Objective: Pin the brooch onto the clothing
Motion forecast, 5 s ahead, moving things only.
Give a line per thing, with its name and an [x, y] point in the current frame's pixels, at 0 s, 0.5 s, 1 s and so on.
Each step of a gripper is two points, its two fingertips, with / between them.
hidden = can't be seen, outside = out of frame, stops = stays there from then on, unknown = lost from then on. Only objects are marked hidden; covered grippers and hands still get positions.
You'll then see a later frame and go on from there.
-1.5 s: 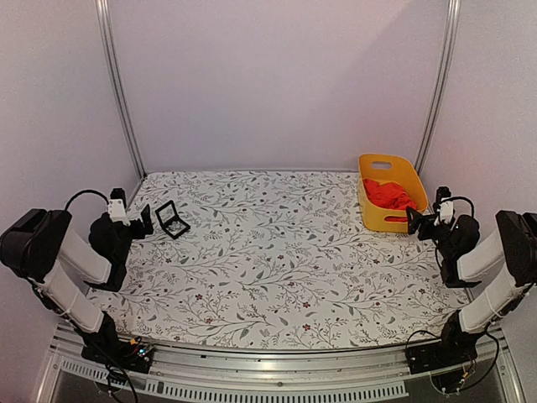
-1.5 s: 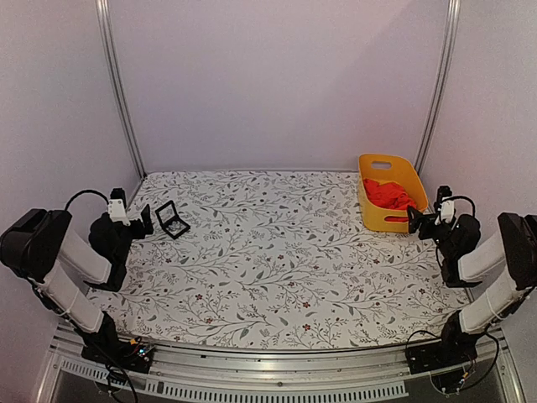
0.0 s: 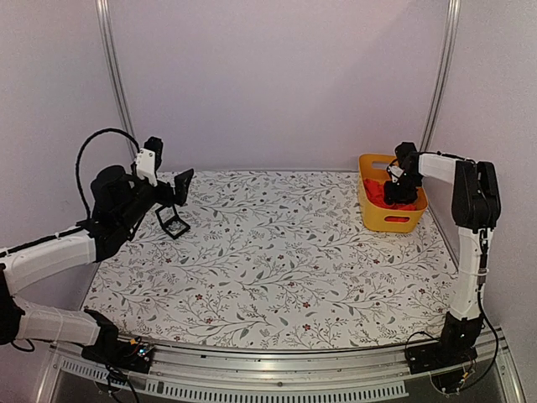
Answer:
red T-shirt: [389, 198] [348, 164] [307, 130] [293, 211] [289, 279] [288, 279] [288, 280] [288, 280] [288, 280] [301, 285] [346, 267]
robot's left gripper: [162, 161]/[193, 172] [159, 162]/[191, 174] [146, 153]/[180, 163] [136, 154]/[171, 162] [177, 181]/[208, 204] [227, 258]/[240, 289] [227, 263]/[238, 294] [200, 214]/[227, 242] [187, 205]/[218, 227] stops
robot's right gripper: [385, 202]/[398, 202] [392, 141]/[393, 141] [349, 11]/[350, 10] [292, 153]/[295, 152] [315, 179]/[340, 178] [326, 245]/[343, 240] [316, 240]/[326, 237] [297, 198]/[309, 192] [262, 275]/[280, 258] [313, 294]/[314, 294] [338, 254]/[349, 249]

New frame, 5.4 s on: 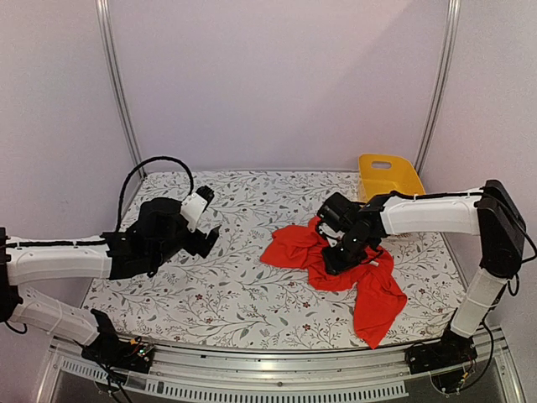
red T-shirt: [346, 268] [346, 268] [348, 266] [349, 262] [337, 246] [303, 208] [285, 216] [290, 249] [293, 264] [297, 279] [274, 228]
robot's left gripper: [188, 206]/[218, 228] [198, 211]/[225, 236] [250, 217]/[254, 249] [268, 230]/[267, 260] [277, 234]/[277, 258] [240, 193]/[251, 221] [229, 194]/[244, 221] [270, 202]/[277, 226] [294, 223]/[289, 250] [307, 244]/[298, 266] [284, 252]/[284, 252]
robot's right gripper: [327, 271]/[337, 267] [328, 278]/[328, 278] [344, 231]/[344, 231] [324, 218]/[324, 218] [309, 183]/[309, 183] [311, 35]/[311, 35] [334, 76]/[334, 76] [405, 213]/[405, 213] [375, 253]/[375, 253] [362, 242]/[362, 242] [357, 207]/[357, 207]

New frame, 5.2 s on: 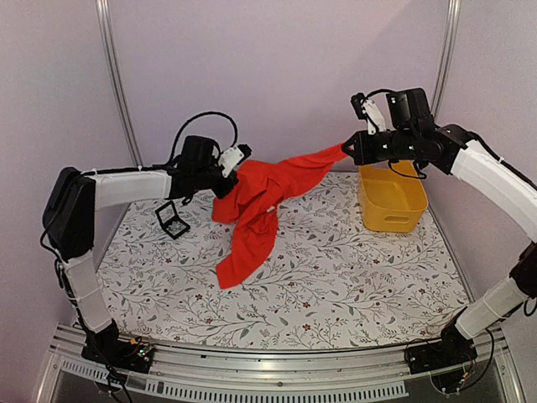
red T-shirt: [262, 201] [275, 201] [281, 222] [281, 223] [282, 224] [283, 224] [283, 224] [283, 225] [284, 224] [291, 226] [297, 228]
robot's left gripper: [238, 177]/[238, 177] [222, 163]/[222, 163] [236, 232]/[245, 249] [227, 232]/[237, 238] [244, 243]/[250, 246] [250, 245]/[258, 252] [251, 238]/[260, 249] [251, 260]/[254, 263] [239, 245]/[239, 245] [161, 138]/[161, 138] [169, 146]/[169, 146]
robot's right gripper: [344, 148]/[344, 148] [346, 136]/[346, 136] [350, 216]/[350, 216] [348, 215]/[348, 215] [347, 222]/[347, 222] [345, 223]/[345, 223] [344, 224]/[344, 224] [344, 227]/[344, 227] [359, 212]/[359, 212] [438, 106]/[438, 106] [408, 135]/[408, 135]

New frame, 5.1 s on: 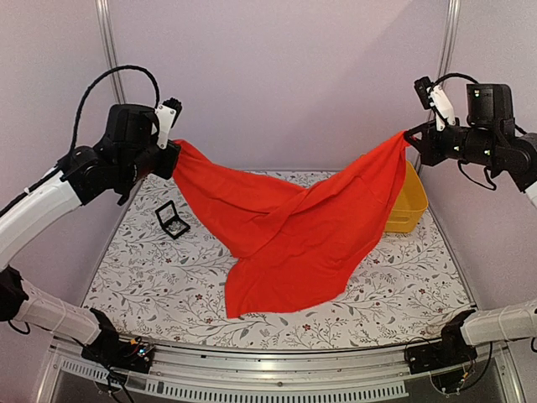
red T-shirt: [298, 228] [301, 239] [298, 245] [296, 247] [296, 247] [298, 234] [299, 199] [288, 130] [294, 205] [287, 238] [285, 252]
robot's left gripper: [170, 147]/[170, 147] [208, 184]/[208, 184] [223, 179]/[239, 194] [235, 239]/[242, 252] [237, 241]/[241, 247] [237, 238]/[237, 238] [217, 109]/[217, 109] [191, 80]/[191, 80] [207, 205]/[207, 205] [192, 252]/[192, 252] [183, 251]/[183, 251]
robot's right gripper: [405, 136]/[405, 136] [372, 170]/[372, 170] [362, 179]/[362, 179] [358, 183]/[358, 183] [357, 185]/[357, 185] [357, 186]/[357, 186] [373, 82]/[373, 82] [394, 60]/[394, 60] [359, 234]/[359, 234] [358, 301]/[358, 301] [353, 328]/[371, 326]

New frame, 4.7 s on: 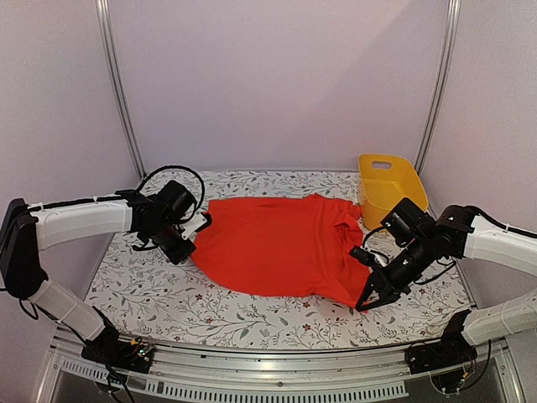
red T-shirt: [283, 246] [287, 258] [287, 258] [287, 238] [285, 144] [289, 104] [291, 208] [290, 240] [289, 251] stops
robot's left gripper: [186, 253]/[186, 253] [183, 252]/[183, 252] [184, 255]/[184, 255] [172, 242]/[172, 242] [177, 96]/[177, 96] [171, 65]/[171, 65] [185, 212]/[185, 212] [183, 266]/[183, 266] [177, 281]/[177, 281] [168, 279]/[176, 294] [176, 264]/[185, 278]
robot's right gripper: [358, 310]/[358, 310] [350, 304]/[370, 302] [357, 313]/[371, 315] [361, 291]/[361, 291] [358, 80]/[358, 80] [374, 59]/[374, 59] [356, 226]/[356, 226] [368, 285]/[368, 285] [376, 296]/[376, 296] [376, 259]/[390, 262] [327, 315]/[336, 312]

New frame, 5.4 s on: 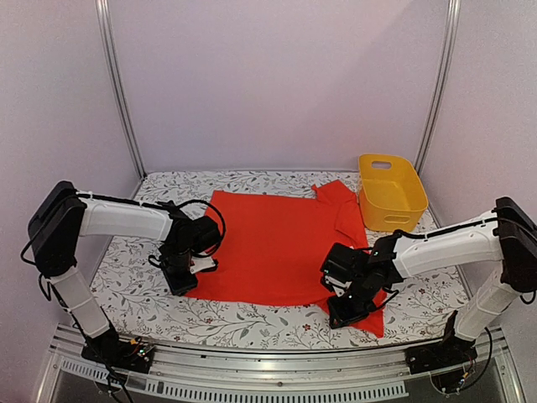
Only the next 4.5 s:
red T-shirt: [288, 253] [287, 254] [284, 268] [281, 278] stops
robot's left gripper: [175, 281]/[182, 295] [181, 294]/[181, 294] [169, 306]/[169, 306] [157, 291]/[163, 308] [193, 232]/[203, 244] [193, 237]/[203, 248] [192, 238]/[203, 249] [185, 242]/[196, 252] [206, 214]/[217, 224] [198, 211]/[208, 220]
robot's right gripper: [332, 326]/[341, 323] [337, 324]/[337, 324] [326, 360]/[326, 360] [303, 330]/[317, 320] [323, 252]/[325, 251] [347, 241]/[347, 241] [380, 229]/[381, 229] [360, 224]/[366, 223] [349, 233]/[360, 231] [357, 236]/[357, 236]

